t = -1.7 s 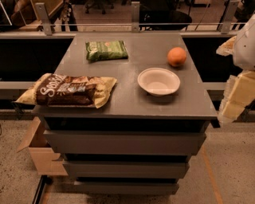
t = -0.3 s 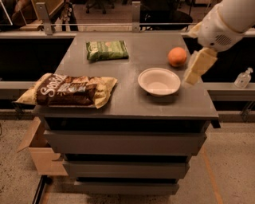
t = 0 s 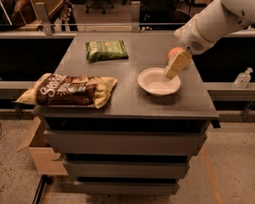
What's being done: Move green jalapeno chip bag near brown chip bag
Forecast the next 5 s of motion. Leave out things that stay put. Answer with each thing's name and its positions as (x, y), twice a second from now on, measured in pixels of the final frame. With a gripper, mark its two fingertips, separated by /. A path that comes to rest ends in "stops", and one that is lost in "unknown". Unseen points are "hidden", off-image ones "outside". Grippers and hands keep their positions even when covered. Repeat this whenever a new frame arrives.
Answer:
robot gripper: (165, 80)/(175, 33) (166, 78)/(176, 31) (157, 71)/(169, 25) (145, 62)/(157, 18) (133, 55)/(146, 18) (123, 56)/(138, 21) (114, 56)/(131, 25) (108, 57)/(125, 28) (106, 61)/(123, 33) (104, 63)/(122, 36) (105, 60)/(119, 39)

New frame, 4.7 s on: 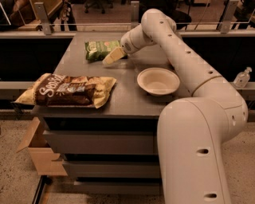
green jalapeno chip bag: (107, 51) (105, 50) (102, 50) (99, 50) (94, 52) (88, 55) (81, 59) (76, 64) (74, 66) (75, 68) (76, 69)
robot gripper: (104, 63)/(122, 37) (106, 58)/(118, 40) (108, 53)/(115, 43) (108, 49)/(111, 44) (104, 45)/(106, 41) (98, 47)/(100, 43) (93, 50)/(96, 46) (89, 57)/(91, 53) (87, 60)/(89, 55) (83, 64)/(91, 54) (80, 70)/(98, 52)

